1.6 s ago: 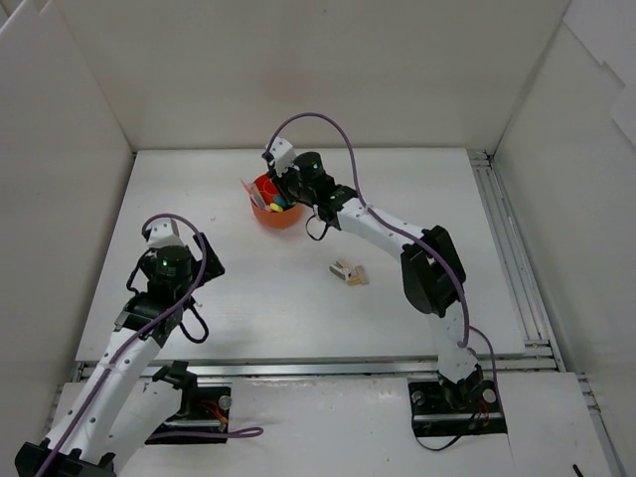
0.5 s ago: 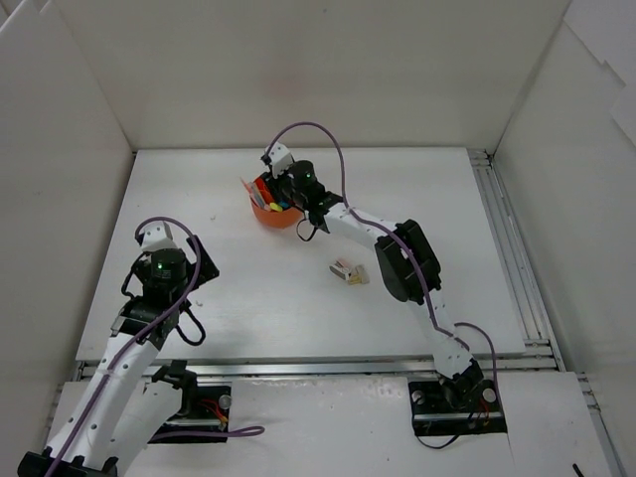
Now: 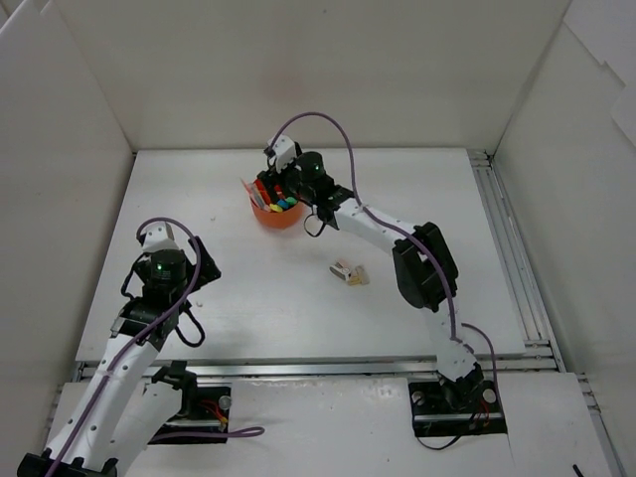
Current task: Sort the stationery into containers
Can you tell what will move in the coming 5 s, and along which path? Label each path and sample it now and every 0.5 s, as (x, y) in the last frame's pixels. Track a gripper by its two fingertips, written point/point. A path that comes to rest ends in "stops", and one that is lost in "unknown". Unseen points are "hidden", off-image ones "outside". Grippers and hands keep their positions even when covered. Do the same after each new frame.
pink and white mini stapler: (341, 269) (341, 269) (341, 269) (342, 270) (341, 264) hidden (274, 169) (270, 172) (269, 178) (272, 184) (274, 184)
robot's left gripper: (176, 274)/(210, 259) (186, 273)/(220, 261) (194, 279)/(227, 268) (190, 279)/(223, 268) (189, 279)/(222, 268) (184, 279)/(218, 267) (180, 280)/(214, 266) stops
robot's right gripper: (260, 183)/(279, 166) (314, 231)/(342, 211) (334, 276)/(360, 259) (333, 272)/(346, 264) (332, 261)/(337, 258) (296, 182)/(302, 177) (268, 168)/(274, 164) (263, 171)/(268, 167) (264, 178)/(269, 173) (261, 187)/(272, 176) (264, 181)/(287, 159)

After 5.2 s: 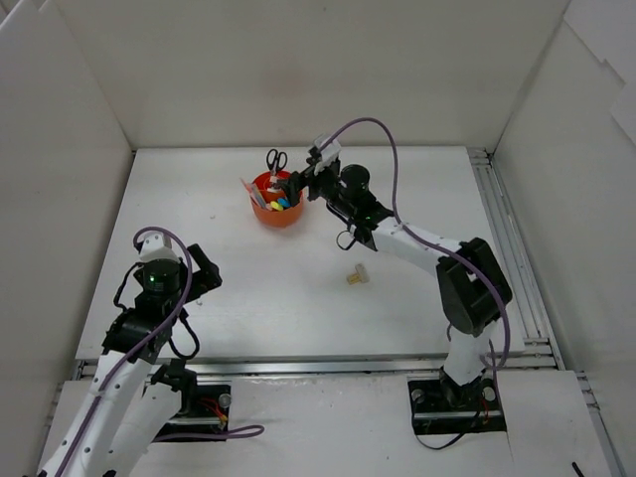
grey-white eraser: (362, 274) (362, 274) (363, 274) (363, 273) (328, 204) (309, 191) (293, 183) hidden hidden hidden hidden
robot's left gripper: (181, 281)/(215, 267) (194, 275)/(227, 264) (197, 275)/(230, 264) (198, 275)/(231, 265) (195, 270)/(229, 261) (194, 251)/(229, 241) (192, 250)/(227, 241) (187, 249)/(223, 239) (199, 266)/(233, 258) (203, 271)/(235, 263) (204, 273)/(236, 265)
robot's right gripper: (278, 181)/(304, 162) (348, 252)/(379, 247) (358, 269)/(380, 267) (361, 270)/(364, 269) (325, 196)/(329, 195) (291, 167)/(294, 165) (286, 171)/(290, 169) (287, 184)/(304, 176) (329, 250)/(358, 244) (343, 287)/(363, 282) (350, 280)/(357, 278)

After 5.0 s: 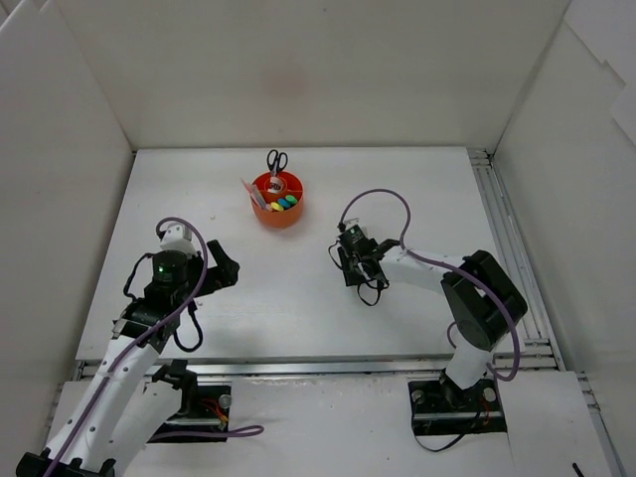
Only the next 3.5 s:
robot's left gripper: (204, 272)/(236, 264) (205, 272)/(238, 264) (198, 259)/(232, 251) (197, 254)/(232, 247) (198, 255)/(233, 248) (198, 253)/(233, 247) stops
robot's right gripper: (351, 281)/(357, 279) (323, 238)/(329, 235) (298, 195)/(300, 188) (288, 189)/(288, 181) (290, 185)/(291, 178) (288, 175)/(290, 165) (287, 183)/(289, 172) (290, 169)/(299, 151)

